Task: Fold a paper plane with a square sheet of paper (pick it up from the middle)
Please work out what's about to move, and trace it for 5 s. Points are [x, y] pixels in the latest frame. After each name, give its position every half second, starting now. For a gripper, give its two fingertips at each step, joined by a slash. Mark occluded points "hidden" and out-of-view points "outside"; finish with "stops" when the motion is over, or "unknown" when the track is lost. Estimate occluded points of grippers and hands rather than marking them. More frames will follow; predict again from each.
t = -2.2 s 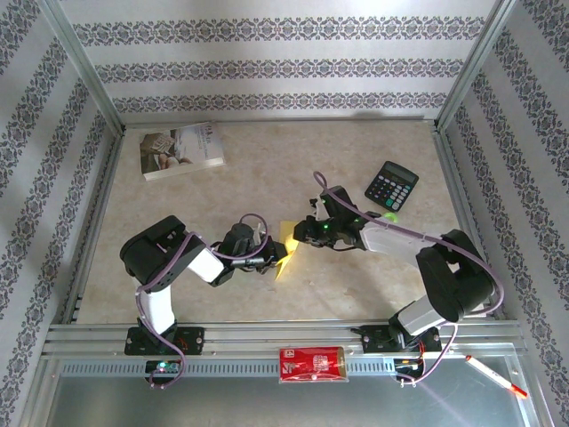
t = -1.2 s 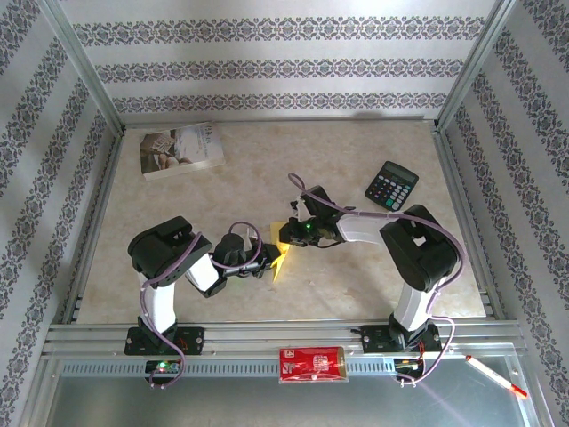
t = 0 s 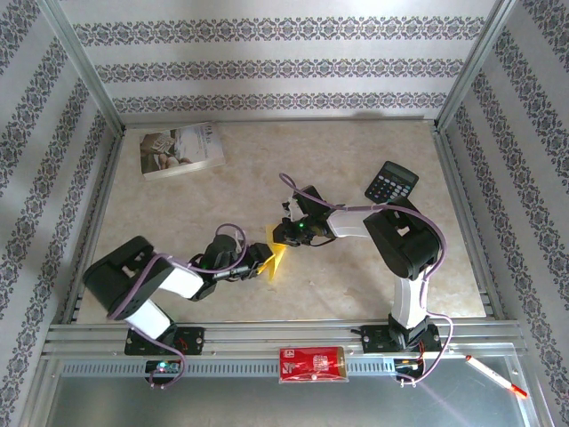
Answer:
robot's left gripper: [270, 260]/[274, 253] [262, 255]/[277, 249] [263, 263]/[278, 260] [265, 263]/[275, 262] [275, 265]/[281, 264] [277, 265]/[280, 265] [277, 265]/[280, 265] [277, 266]/[280, 265] [278, 258]/[285, 257] stops

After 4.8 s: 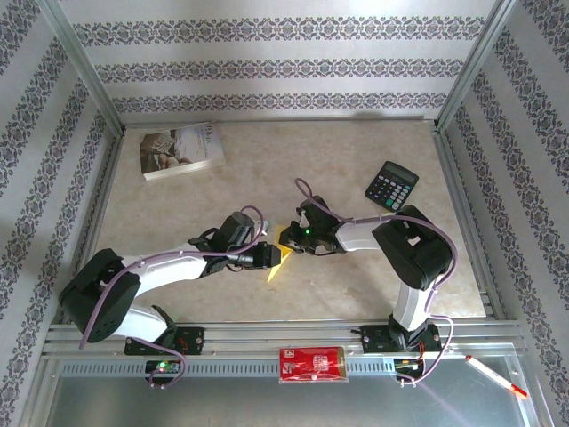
robot's left gripper: [276, 260]/[282, 259] [279, 261]/[283, 261] [278, 260]/[281, 259] [277, 260]/[281, 260] [277, 263]/[280, 263] [275, 267]/[278, 267] [272, 273]/[275, 272] [270, 276]/[273, 276] [266, 283]/[269, 282] [267, 278]/[270, 277] [270, 269]/[273, 269]

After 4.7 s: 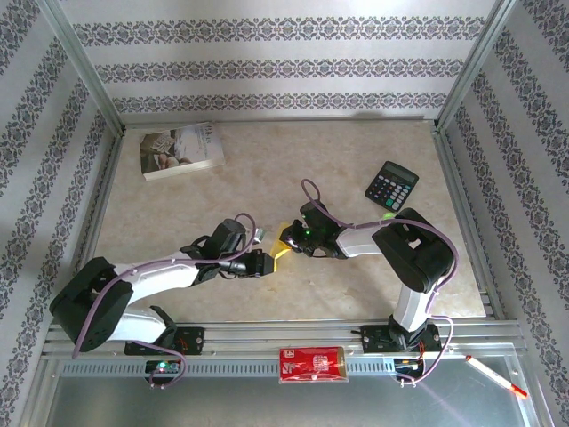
robot's left gripper: [273, 269]/[276, 268] [260, 267]/[265, 267] [279, 264]/[282, 264] [277, 272]/[280, 272] [281, 262]/[284, 262] [278, 258]/[280, 258] [275, 262]/[276, 262] stops
robot's right gripper: [282, 239]/[283, 241] [282, 239]/[283, 241] [282, 239]/[283, 240] [282, 239]/[283, 240] [282, 239]/[283, 240] [282, 239]/[283, 240] [281, 238]/[283, 240] [277, 231]/[280, 234] [276, 250]/[277, 251] [277, 249]/[278, 250] [283, 239]/[284, 240]

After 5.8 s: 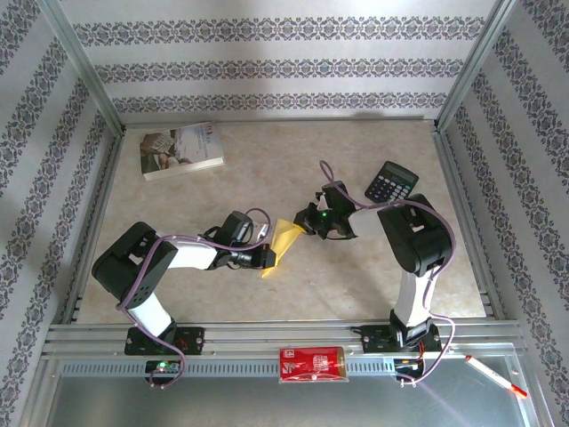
yellow folded paper: [283, 242] [282, 243] [280, 244] [279, 245] [279, 245] [280, 247] [281, 249] [284, 248] [288, 247] [291, 250] [291, 253]
robot's left gripper: [275, 265]/[275, 265] [276, 263]/[276, 263] [267, 240]/[275, 239] [266, 239]/[274, 237] [271, 249]/[274, 247] [272, 250]/[274, 249] [270, 247]/[272, 247] [268, 247]/[272, 246] [270, 248]/[278, 245] [268, 248]/[280, 243] [271, 250]/[277, 247]
robot's right gripper: [295, 223]/[296, 224] [306, 213]/[307, 213] [302, 223]/[307, 225] [290, 245]/[299, 248] [279, 243]/[295, 250] [280, 242]/[297, 250] [290, 245]/[306, 250] [299, 250]/[308, 253] [304, 249]/[304, 249] stops

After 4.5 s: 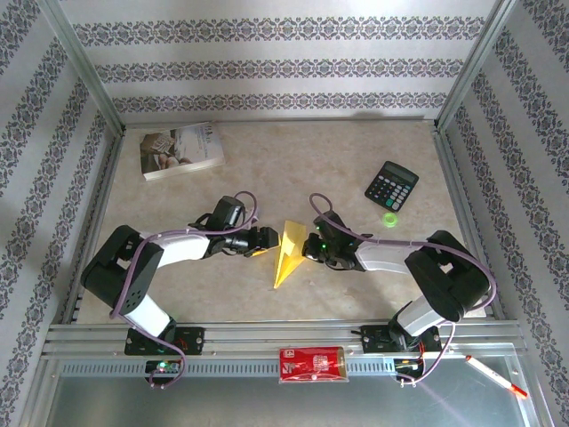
robot's left gripper: [269, 248]/[280, 244] [271, 250]/[277, 247] [276, 251]/[281, 249] [282, 252]/[286, 250] [282, 254]/[288, 251] [286, 256]/[292, 251] [285, 254]/[292, 249] [286, 249]/[293, 243] [286, 249]/[287, 249] [277, 245]/[277, 245] [270, 242]/[270, 242]

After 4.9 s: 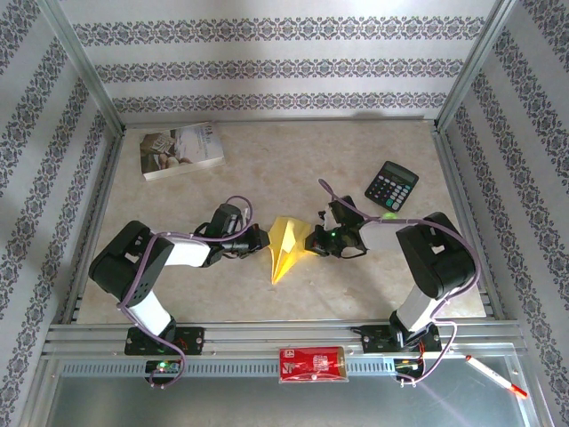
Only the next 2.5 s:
robot's left gripper: [271, 241]/[271, 241] [268, 244]/[270, 243] [260, 244]/[269, 239] [212, 206]/[235, 202] [157, 205]/[188, 199] [168, 201]/[198, 201]
robot's right gripper: [305, 248]/[305, 248] [300, 243]/[302, 244] [300, 215]/[306, 217] [337, 191]/[358, 192] [376, 205]/[407, 208] [370, 198]/[400, 200]

